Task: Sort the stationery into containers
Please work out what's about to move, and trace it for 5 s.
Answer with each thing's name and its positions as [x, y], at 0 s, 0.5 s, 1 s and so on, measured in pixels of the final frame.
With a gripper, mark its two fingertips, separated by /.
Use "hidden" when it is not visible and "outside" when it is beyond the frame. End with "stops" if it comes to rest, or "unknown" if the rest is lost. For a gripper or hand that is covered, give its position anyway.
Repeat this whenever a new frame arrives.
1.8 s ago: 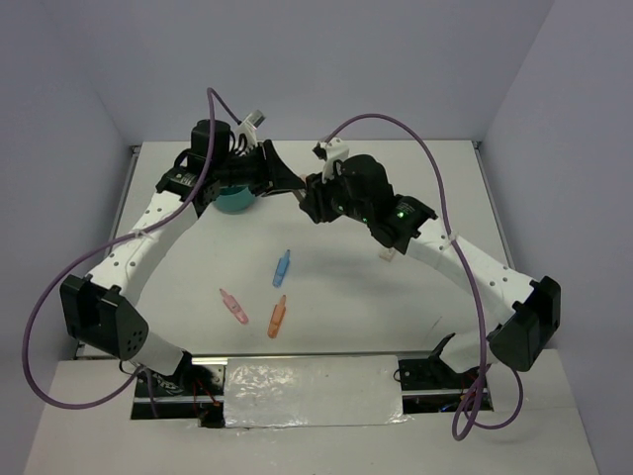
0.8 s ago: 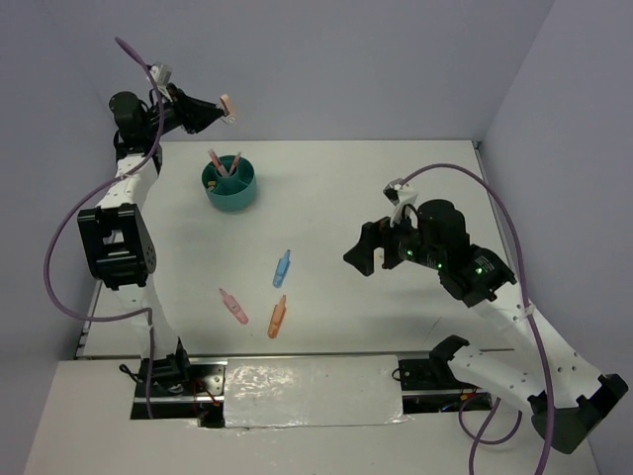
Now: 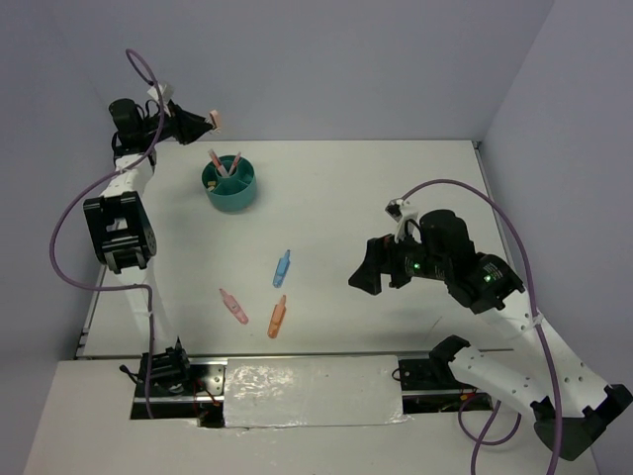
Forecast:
pink mini stapler: [215, 122] [220, 142] [214, 139] [212, 141] [221, 148] [226, 153] hidden hidden hidden hidden hidden
robot's left gripper: [205, 120]/[210, 124] [210, 140]/[214, 143] [206, 140]/[210, 143] [202, 137]/[206, 140] [214, 145]/[217, 148] [218, 152]/[221, 155] [213, 148]/[223, 156] [200, 129]/[211, 134] [180, 109]/[211, 99] [164, 229]/[199, 219] [167, 236]/[203, 227]
robot's right gripper: [350, 280]/[375, 269] [349, 281]/[374, 272] [352, 286]/[377, 278] [350, 287]/[375, 281] [350, 285]/[375, 281] [352, 284]/[377, 279] [351, 284]/[376, 279] [350, 277]/[378, 272] [364, 246]/[397, 253] [375, 244]/[405, 253] [377, 252]/[399, 259]

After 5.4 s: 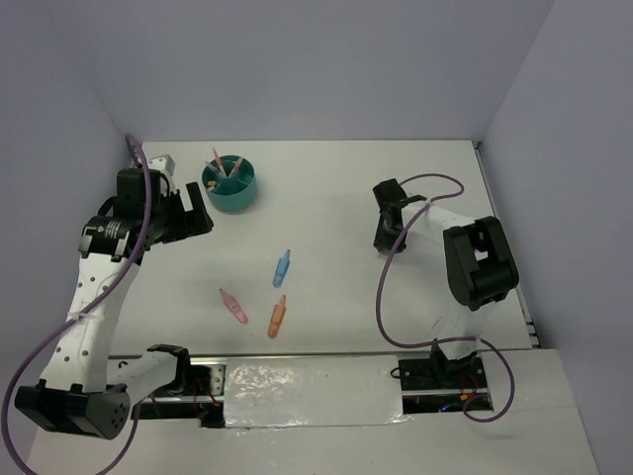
small white box: [388, 250] [304, 224] [283, 213] [284, 211] [272, 181] [253, 171] [243, 167] [243, 170] [246, 175] stops
robot's left gripper: [176, 230]/[211, 222] [242, 218]/[267, 208] [273, 206]/[290, 197] [284, 202]/[286, 201] [268, 167]/[271, 166] [254, 159]/[257, 159] [239, 156]/[242, 156] [232, 157]/[251, 158] [232, 162]/[263, 162] [186, 229]/[223, 222] [190, 239]/[226, 236]
robot's right gripper: [381, 250]/[390, 252] [300, 227]/[308, 224] [280, 217]/[287, 213] [277, 215]/[291, 209] [347, 211]/[376, 214] [353, 237]/[382, 237] [349, 238]/[378, 238] [350, 238]/[378, 238] [331, 251]/[361, 249] [267, 288]/[300, 287] [267, 317]/[291, 318]

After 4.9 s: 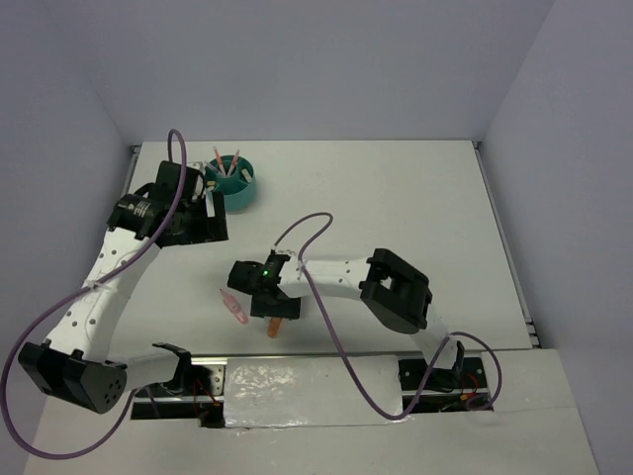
orange highlighter: [277, 317] [293, 312] [307, 282] [314, 236] [318, 234] [319, 232] [319, 234] [315, 221] [310, 199] [312, 202] [314, 206]
robot's left gripper: [188, 239]/[224, 236] [205, 238]/[241, 239] [275, 232]/[296, 224] [307, 209]/[323, 200] [314, 202]/[325, 197] [315, 210]/[326, 206] [321, 204]/[323, 203] [320, 202]/[322, 201] [317, 176]/[318, 175] [311, 182]/[312, 180] [315, 185]/[315, 183]
robot's right gripper: [266, 315]/[291, 316] [282, 323]/[291, 325] [300, 273]/[308, 270] [321, 236]/[330, 232] [315, 239]/[323, 235] [316, 234]/[323, 231] [314, 235]/[323, 232] [314, 237]/[322, 234] [309, 251]/[333, 243] [316, 227]/[335, 234] [305, 217]/[312, 225]

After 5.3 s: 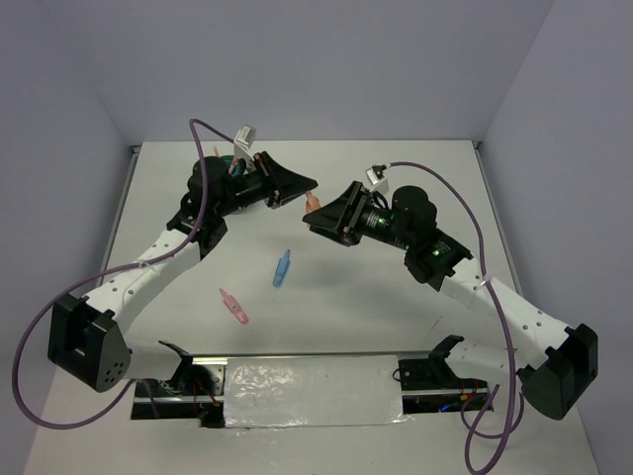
orange highlighter: [315, 209] [316, 210] [318, 216] [314, 231] [305, 250] [283, 335] [276, 338] [278, 329] [284, 298] [290, 267] [298, 243]
robot's left gripper: [316, 184]/[316, 182] [315, 185]/[315, 184] [319, 193]/[320, 191] [319, 196]/[320, 195] [321, 176]/[330, 170] [258, 167]/[281, 154] [196, 221]/[226, 206] [193, 230]/[224, 218] [196, 235]/[227, 224] [231, 234]/[256, 225] [283, 215]/[299, 210]
robot's right gripper: [305, 216]/[311, 224] [308, 212]/[315, 221] [309, 206]/[314, 213] [309, 208]/[312, 212] [312, 210]/[312, 210] [327, 232]/[327, 232] [278, 332]/[293, 315] [276, 348]/[283, 325] [274, 337]/[275, 333] [292, 292]/[296, 285] [300, 248]/[306, 242]

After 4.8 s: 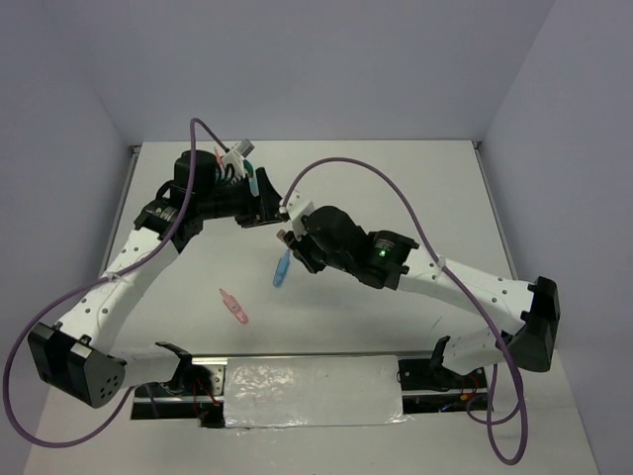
orange highlighter: [294, 246] [307, 237] [311, 233] [313, 235] [314, 235] hidden [309, 210] [300, 210] [256, 189] [223, 175] [223, 181]
robot's left gripper: [281, 218]/[297, 213] [286, 217]/[301, 212] [297, 210]/[305, 206] [306, 213]/[308, 212] [310, 209]/[312, 208] [312, 201]/[314, 200] [306, 196]/[309, 195] [296, 193]/[299, 192] [228, 171]/[233, 168] [207, 159]/[211, 156] [210, 168]/[214, 165]
robot's right gripper: [297, 253]/[303, 246] [310, 240]/[317, 234] [311, 237]/[318, 232] [311, 235]/[318, 230] [313, 232]/[321, 227] [307, 206]/[316, 200] [301, 202]/[310, 196] [300, 194]/[323, 180] [361, 176]/[398, 169] [361, 204]/[395, 195] [358, 209]/[392, 198]

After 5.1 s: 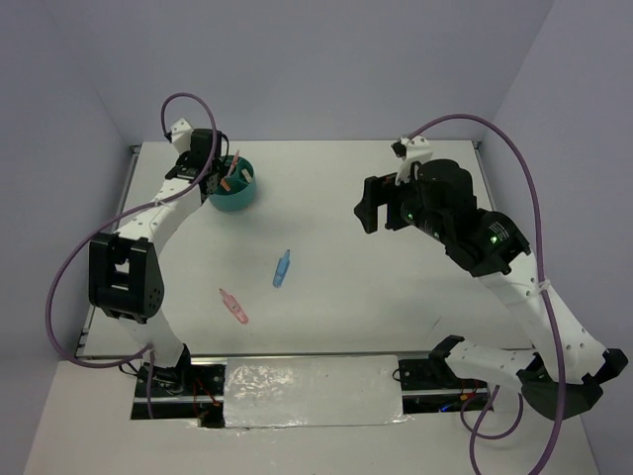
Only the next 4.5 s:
blue highlighter: [282, 269] [282, 269] [282, 269] [282, 269] [284, 269] [291, 259] [290, 226] stops
robot's left gripper: [211, 170]/[214, 167] [210, 178]/[219, 170] [204, 182]/[228, 163] [180, 214]/[212, 197] [173, 223]/[206, 209] [195, 229]/[225, 216] [265, 217]/[279, 207] [276, 202]/[286, 195] [289, 200]/[289, 200] [286, 199]/[287, 199]
robot's right gripper: [356, 208]/[390, 197] [354, 207]/[387, 195] [320, 217]/[354, 213] [269, 262]/[301, 260] [276, 277]/[295, 277] [292, 283]/[299, 282] [293, 243]/[300, 240] [293, 235]/[300, 231] [297, 241]/[304, 237] [298, 244]/[306, 240]

